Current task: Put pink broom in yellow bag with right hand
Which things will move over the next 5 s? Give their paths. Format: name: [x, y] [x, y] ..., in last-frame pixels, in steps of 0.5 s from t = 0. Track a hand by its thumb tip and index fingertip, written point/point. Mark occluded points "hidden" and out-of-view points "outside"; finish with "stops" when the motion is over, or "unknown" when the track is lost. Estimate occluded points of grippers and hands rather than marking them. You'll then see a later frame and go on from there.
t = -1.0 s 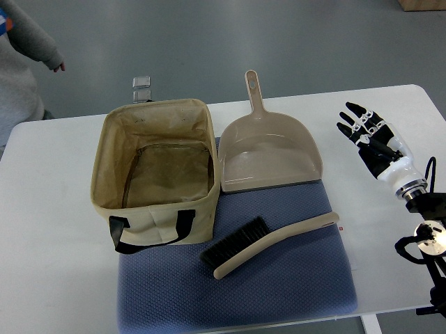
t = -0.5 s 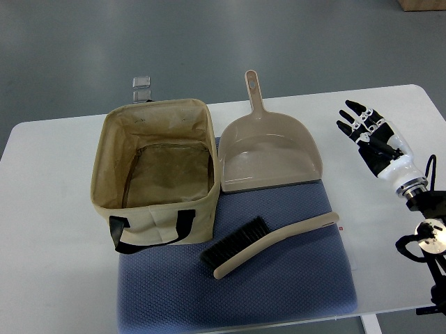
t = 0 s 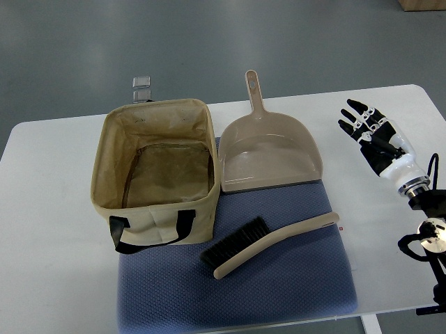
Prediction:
pink hand broom with black bristles: [261, 243] [261, 243] [261, 243] [261, 243] [261, 243] [261, 243] [261, 243] [258, 237] [268, 200] [292, 117] [277, 78]
black and white robot hand: [363, 138]/[348, 101] [367, 129]/[348, 88] [357, 128]/[335, 88] [315, 172]/[302, 125] [308, 226]/[278, 177] [303, 237]/[272, 197] [295, 240]/[270, 213] [289, 230]/[272, 215] [302, 188]/[289, 178] [329, 107]/[317, 96] [333, 55]/[322, 38]

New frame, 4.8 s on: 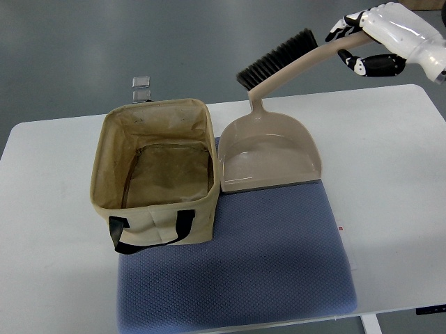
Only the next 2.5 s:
pink hand broom with black bristles: [298, 61] [247, 101] [195, 141] [164, 166] stops
black and white robot hand: [339, 52]/[326, 39] [326, 60]/[316, 35] [312, 68]/[307, 32] [317, 73]/[320, 34] [338, 85]/[350, 56] [339, 105]/[351, 79]

